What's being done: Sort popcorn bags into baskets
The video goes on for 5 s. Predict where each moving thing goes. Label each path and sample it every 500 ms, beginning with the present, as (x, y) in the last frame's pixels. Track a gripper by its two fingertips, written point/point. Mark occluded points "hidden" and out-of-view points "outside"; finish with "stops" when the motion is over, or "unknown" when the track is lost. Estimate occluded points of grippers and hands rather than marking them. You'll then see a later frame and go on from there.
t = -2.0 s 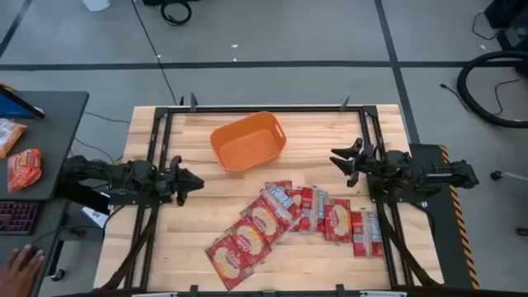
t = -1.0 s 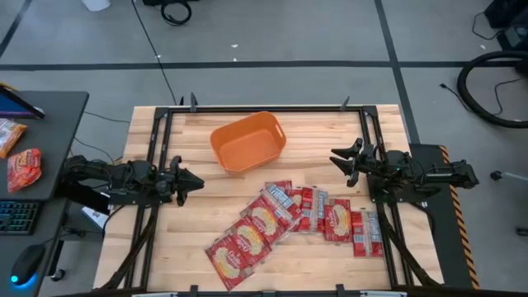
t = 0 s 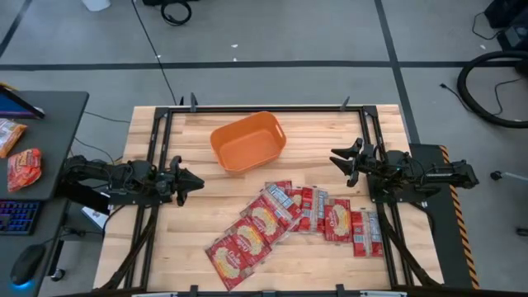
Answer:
red popcorn bag: (229, 262) (229, 262) (229, 262) (229, 262) (229, 262) (229, 262) (229, 262) (230, 261) (231, 260) (231, 257) (234, 240)
robot's left gripper: (205, 183)/(205, 186) (204, 182)/(205, 186) (205, 182)/(204, 187) (208, 181)/(207, 185) (212, 206)/(208, 214) (214, 233)/(211, 242) (221, 245)/(217, 258) (222, 257)/(216, 268) (220, 260)/(214, 270) (220, 259)/(218, 263) (222, 249)/(222, 249)
robot's right gripper: (329, 158)/(331, 151) (329, 158)/(331, 151) (329, 158)/(331, 151) (329, 158)/(331, 151) (330, 157)/(331, 150) (334, 158)/(333, 152) (325, 168)/(325, 161) (316, 179)/(315, 171) stops

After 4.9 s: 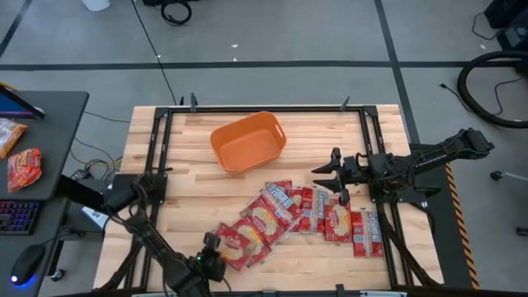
red popcorn bag: (231, 246) (244, 214) (250, 149) (248, 148) (249, 154) stops
red popcorn bag: (248, 242) (248, 242) (248, 242) (248, 242) (248, 242) (248, 242) (248, 242) (248, 242) (247, 243) (242, 247) (238, 250)
robot's left gripper: (221, 253)/(221, 254) (242, 209)/(242, 209) (252, 153)/(252, 153) (238, 143)/(239, 144) (257, 171)/(257, 180) (255, 221)/(253, 233) (260, 223)/(259, 232) (258, 226)/(255, 235) (255, 228)/(251, 236) (249, 233)/(249, 233) (246, 240)/(246, 242)
robot's right gripper: (313, 181)/(311, 172) (311, 169)/(311, 160) (315, 189)/(313, 180) (315, 190)/(313, 180) (315, 190)/(314, 180) (314, 186)/(313, 176) stops

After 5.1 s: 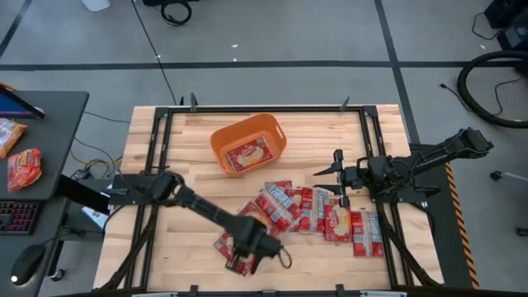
red popcorn bag: (238, 251) (239, 238) (251, 206) (248, 208) (249, 208) (250, 202) (249, 179) (247, 156) (246, 151) stops
red popcorn bag: (259, 224) (262, 216) (267, 191) stops
red popcorn bag with blue label: (279, 207) (282, 202) (295, 181) stops
robot's left gripper: (242, 249)/(242, 251) (241, 235)/(241, 236) (250, 214)/(250, 215) (238, 214)/(236, 224) (236, 206)/(234, 214) (239, 212)/(239, 212) (257, 203)/(257, 203) (255, 163)/(255, 163) (239, 149)/(241, 153) (262, 177)/(261, 186) (264, 194)/(262, 204)

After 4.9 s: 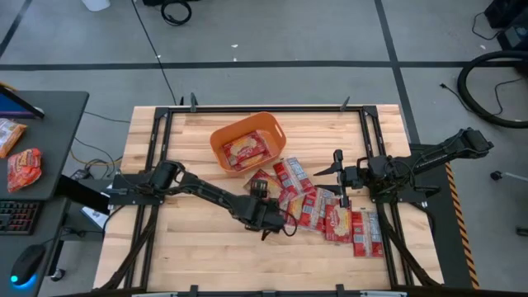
red popcorn bag: (266, 191) (266, 191) (266, 189) (252, 151) (243, 146) stops
red popcorn bag with blue label: (294, 179) (294, 179) (294, 179) (294, 179) (293, 178) (293, 178) (293, 178) (293, 178) (293, 176) (288, 174) (269, 169)
robot's left gripper: (262, 192)/(260, 203) (263, 194)/(261, 203) (264, 192)/(263, 193) (256, 155)/(256, 156) (243, 143)/(247, 149) (280, 169)/(279, 178) (292, 182)/(289, 195) (291, 185)/(287, 197) (291, 186)/(288, 195) (292, 188)/(292, 188) (271, 181)/(271, 182)
robot's right gripper: (314, 186)/(313, 176) (314, 186)/(313, 176) (314, 186)/(313, 176) (314, 186)/(313, 176) (314, 186)/(313, 176) (314, 186)/(313, 176) (314, 186)/(313, 176) (324, 184)/(323, 173) (330, 181)/(329, 170) stops

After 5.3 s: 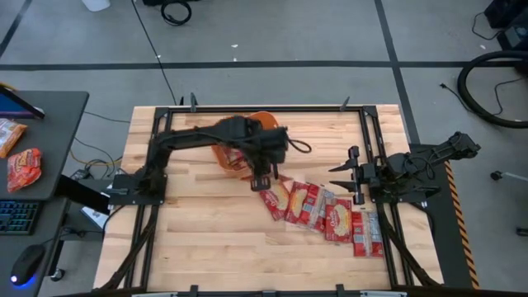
red popcorn bag with blue label: (254, 162) (243, 150) (233, 148) (237, 144) stops
red popcorn bag: (275, 197) (275, 197) (275, 197) (275, 197) (275, 197) (275, 197) (275, 197) (274, 193) (268, 171) (246, 144) (241, 143)
robot's left gripper: (268, 173)/(268, 173) (252, 145)/(252, 146) (236, 144)/(236, 145) (248, 122)/(249, 130) (267, 168)/(264, 179) (273, 187)/(269, 198) (270, 197)/(264, 206) (265, 198)/(265, 199) (263, 171)/(263, 172) (241, 147)/(241, 148) (252, 150)/(255, 160)

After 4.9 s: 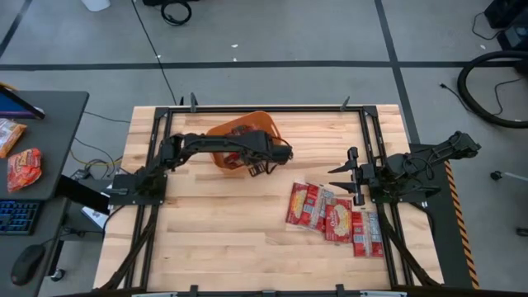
red popcorn bag: (301, 205) (301, 205) (301, 205) (301, 205) (301, 205) (274, 194) (267, 192) stops
red popcorn bag with blue label: (315, 208) (315, 208) (315, 208) (315, 208) (315, 208) (285, 203) (277, 203) (275, 204) stops
robot's left gripper: (243, 145)/(246, 153) (277, 180)/(277, 190) (296, 195)/(295, 206) (327, 201)/(328, 211) (324, 207)/(325, 216) (289, 202)/(289, 211) (268, 202)/(271, 212) (262, 185)/(264, 194) (257, 194)/(259, 202) (258, 195)/(262, 201) (263, 192)/(266, 199)

